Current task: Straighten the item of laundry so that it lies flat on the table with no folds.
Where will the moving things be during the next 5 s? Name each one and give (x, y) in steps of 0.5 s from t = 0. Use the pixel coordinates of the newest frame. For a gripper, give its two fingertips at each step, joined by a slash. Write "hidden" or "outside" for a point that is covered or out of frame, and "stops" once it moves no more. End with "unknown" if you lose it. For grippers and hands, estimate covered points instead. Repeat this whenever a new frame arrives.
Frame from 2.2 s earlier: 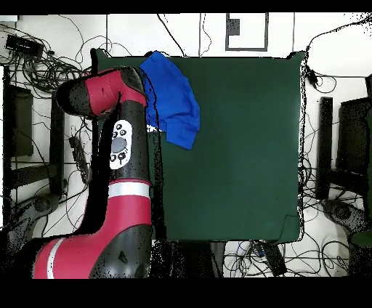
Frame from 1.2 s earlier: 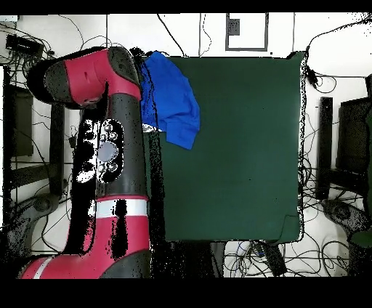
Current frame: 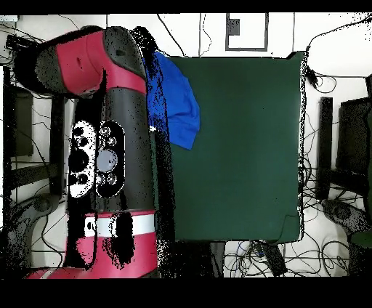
gripper: (138, 75)/(144, 87) (162, 75)/(167, 87) (173, 76)/(178, 88) (173, 89)/(178, 98) (172, 87)/(177, 97) (172, 85)/(178, 94) (174, 81)/(179, 90) (176, 78)/(181, 88) (184, 74)/(190, 83) (192, 79)/(198, 88) (196, 82)/(201, 91)

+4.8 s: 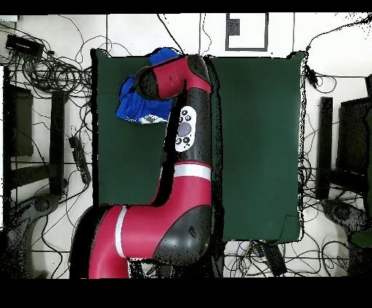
gripper: (194, 80)/(199, 90) (198, 82)/(204, 92) (206, 90)/(211, 99) (206, 116)/(212, 121) (205, 116)/(212, 120) (208, 110)/(215, 114) (202, 85)/(210, 89) (178, 73)/(186, 77) (171, 82)/(180, 85) (173, 82)/(181, 86) (172, 83)/(178, 90)

